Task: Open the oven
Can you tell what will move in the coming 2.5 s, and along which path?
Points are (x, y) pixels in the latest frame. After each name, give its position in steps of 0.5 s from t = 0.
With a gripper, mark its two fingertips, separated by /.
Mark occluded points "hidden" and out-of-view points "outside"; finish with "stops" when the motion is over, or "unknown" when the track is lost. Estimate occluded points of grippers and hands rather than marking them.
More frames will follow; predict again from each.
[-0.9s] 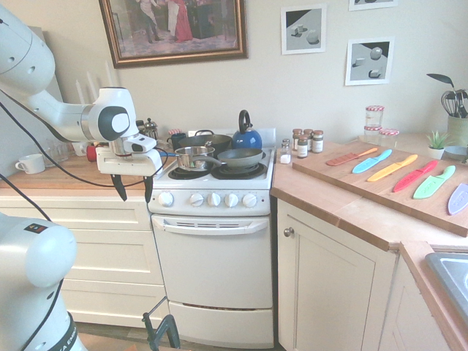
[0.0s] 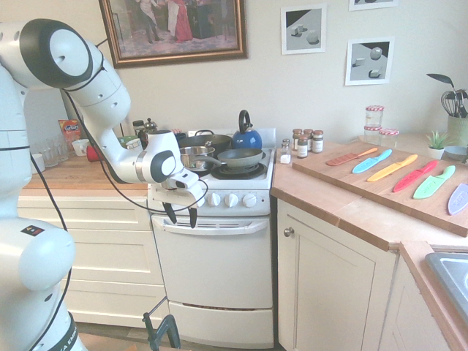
white oven door: (215, 261) (215, 261) (215, 261) (214, 264) (211, 272) (209, 279)
robot gripper: (175, 223)/(193, 227) (181, 225)/(199, 228) (186, 228)/(204, 229) (192, 240)/(212, 240) (202, 263)/(224, 262) (208, 279)/(233, 278)

